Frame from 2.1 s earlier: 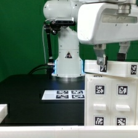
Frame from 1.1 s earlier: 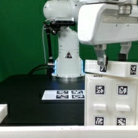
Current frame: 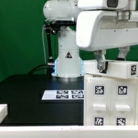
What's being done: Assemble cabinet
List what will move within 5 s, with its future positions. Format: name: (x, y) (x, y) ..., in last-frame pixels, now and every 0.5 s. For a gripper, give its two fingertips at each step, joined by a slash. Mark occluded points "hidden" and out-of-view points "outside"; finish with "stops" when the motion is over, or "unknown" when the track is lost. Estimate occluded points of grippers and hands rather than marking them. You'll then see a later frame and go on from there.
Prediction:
white cabinet body with doors: (111, 103) (112, 103) (112, 104) (113, 104) stops
gripper: (104, 69)/(118, 66) (100, 69)/(122, 67) (100, 69)/(125, 68) (101, 68)/(124, 69) (105, 68)/(124, 70) (109, 67)/(116, 71) (111, 67)/(116, 71) (112, 50)/(124, 52) (107, 51)/(129, 51) (110, 54)/outside (108, 56)/(133, 52)

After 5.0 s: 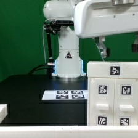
gripper: (108, 56)/(133, 52) (114, 57)/(131, 53) (121, 60)/(121, 57) (121, 66)/(119, 62) (117, 70)/(116, 65) (114, 70)/(119, 66) (106, 69)/(124, 67) (104, 68)/(127, 68) (101, 68)/(125, 69) (103, 68)/(123, 69) (109, 67)/(117, 70)

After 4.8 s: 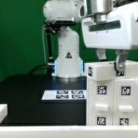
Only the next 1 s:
white cabinet top: (112, 70) (115, 70) (115, 70)
white cabinet body with doors: (113, 103) (116, 104) (115, 104)
gripper: (105, 67)/(118, 70) (114, 67)/(115, 70) (115, 67)/(116, 71)

